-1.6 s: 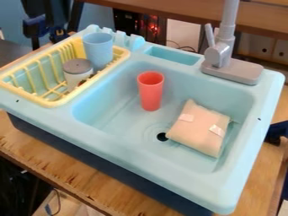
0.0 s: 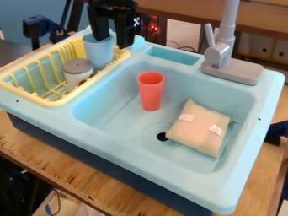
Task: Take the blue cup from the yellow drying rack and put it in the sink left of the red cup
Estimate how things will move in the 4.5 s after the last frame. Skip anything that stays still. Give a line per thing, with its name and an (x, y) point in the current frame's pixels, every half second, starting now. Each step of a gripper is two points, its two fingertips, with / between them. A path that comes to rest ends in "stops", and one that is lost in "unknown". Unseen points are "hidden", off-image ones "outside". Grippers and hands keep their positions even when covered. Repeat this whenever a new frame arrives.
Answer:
blue cup: (99, 51) (99, 51) (100, 52) (94, 39) (85, 17) (74, 34) (80, 73) (86, 96) (99, 108) (105, 113)
black robot gripper: (102, 40)/(125, 47) (102, 42)/(119, 51) (102, 44)/(113, 55) outside outside (76, 22)/(80, 28) (81, 63)/(84, 69) (87, 89)/(90, 95) (103, 103)/(106, 110) (108, 108)/(112, 116)

